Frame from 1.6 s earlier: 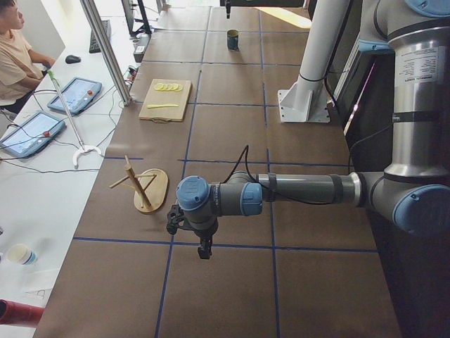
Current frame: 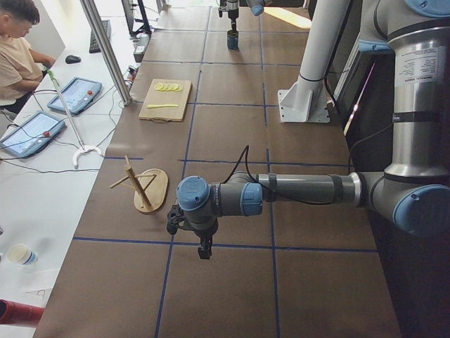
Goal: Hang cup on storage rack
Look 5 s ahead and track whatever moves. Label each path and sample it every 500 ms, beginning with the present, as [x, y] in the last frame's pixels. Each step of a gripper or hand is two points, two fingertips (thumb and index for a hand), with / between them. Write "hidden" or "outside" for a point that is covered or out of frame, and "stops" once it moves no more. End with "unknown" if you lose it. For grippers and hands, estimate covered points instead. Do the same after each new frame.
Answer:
dark teal cup: [233, 39] [232, 40] [230, 44] [227, 55] [224, 66] [222, 78] [224, 90] [226, 97] stops
hand on the left: [42, 77]/[45, 79] [41, 81]/[43, 83] [40, 83]/[42, 86] [40, 82]/[42, 85] [40, 82]/[43, 84] [39, 84]/[42, 86] [33, 95]/[35, 99] [30, 101]/[32, 106] stops
robot's right gripper: [235, 36]/[234, 30] [233, 38]/[232, 35] [232, 37]/[232, 37] [229, 43]/[229, 43] [220, 57]/[219, 57] [218, 76]/[218, 76] [220, 89]/[220, 88] [224, 93]/[224, 92] [227, 93]/[222, 89] [224, 77]/[218, 69] [210, 52]/[207, 45]

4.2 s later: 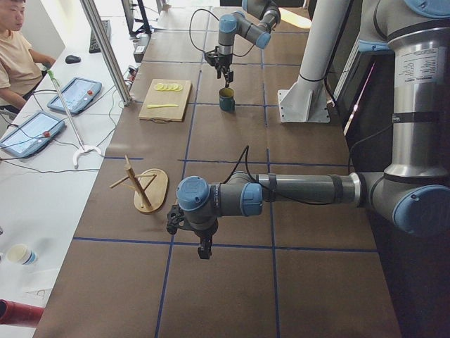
hand on the left: [29, 103]/[31, 107] [29, 103]/[31, 108] [29, 104]/[31, 109] [34, 95]/[36, 98] [41, 80]/[44, 82] stops
robot's left gripper: [209, 253]/[213, 228] [209, 254]/[213, 229] [210, 256]/[214, 230] [209, 254]/[213, 229] [201, 249]/[207, 224] [188, 241]/[197, 217] [186, 237]/[196, 214] [182, 211]/[195, 191] [198, 165]/[213, 152] [210, 133]/[226, 125] [224, 118]/[238, 112]
robot's right gripper: [228, 87]/[220, 79] [217, 66]/[213, 58] [208, 41]/[205, 34] [217, 17]/[213, 11] [231, 5]/outside stops

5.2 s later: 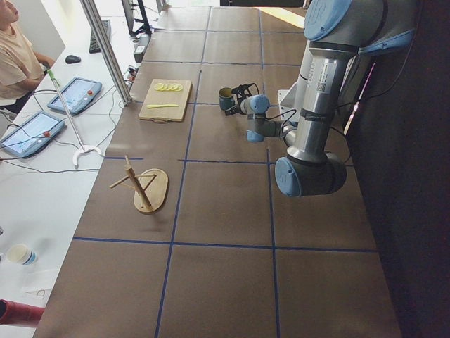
dark teal cup: [226, 99] [226, 99] [226, 99] [226, 99] [217, 93] [207, 85] [197, 78] [173, 79] [148, 84] [140, 106] [132, 129]
hand on the left: [41, 78]/[44, 80] [42, 76]/[45, 77] [43, 75]/[46, 75] [44, 73]/[47, 72] [45, 68]/[50, 67] [47, 64]/[54, 61] [49, 59]/[58, 55] stops
robot's left gripper: [228, 112]/[242, 107] [229, 106]/[242, 101] [228, 109]/[241, 103] [230, 108]/[239, 104] [233, 103]/[236, 102] [227, 92]/[229, 90] [210, 82]/[212, 78] [186, 74]/[185, 69] [157, 77]/[155, 74] [140, 110]/[137, 108] [135, 129]/[132, 127]

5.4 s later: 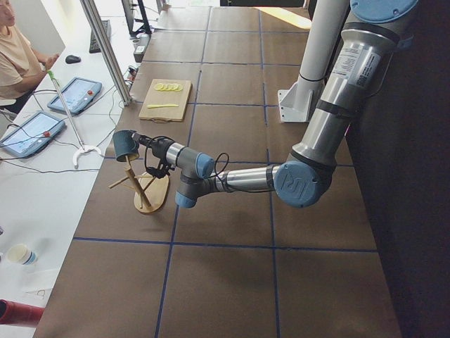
dark teal cup: [126, 145] [127, 152] [128, 159] [129, 164] stops
hand on the left: [49, 61]/[56, 57] [45, 57]/[53, 52] [41, 54]/[49, 48] [39, 51]/[46, 44] [42, 55]/[51, 49] [46, 58]/[55, 53] [48, 58]/[57, 55] [46, 54]/[54, 50] [46, 54]/[54, 50] [48, 57]/[55, 53] [49, 59]/[57, 56]
robot's left gripper: [133, 136]/[130, 134] [135, 148]/[132, 147] [138, 152]/[135, 151] [144, 155]/[133, 151] [151, 158]/[138, 153] [167, 161]/[156, 155] [185, 166]/[182, 148] [186, 187]/[193, 166] [175, 222]/[189, 204] [155, 251]/[174, 240] [140, 277]/[164, 274]

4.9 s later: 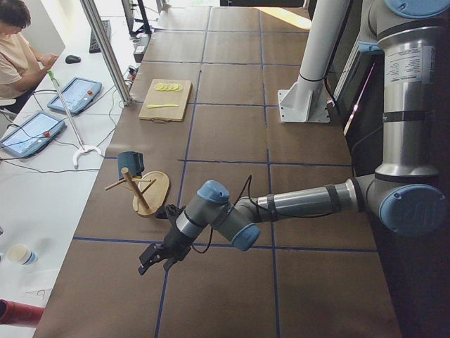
hand on the left: [49, 59]/[57, 56] [49, 59]/[57, 56] [48, 59]/[57, 56] [47, 59]/[55, 57] [46, 58]/[53, 57] [45, 58]/[52, 58] [45, 61]/[51, 63] [43, 68]/[49, 71] [41, 79]/[44, 81] [39, 84]/[41, 87] [39, 85]/[41, 88]
robot's left gripper: [141, 274]/[164, 270] [158, 303]/[180, 287] [195, 271]/[199, 245] [200, 259]/[202, 234] [207, 261]/[208, 235] [213, 263]/[214, 237] [213, 260]/[214, 235] [214, 260]/[216, 235] [218, 261]/[219, 236] stops

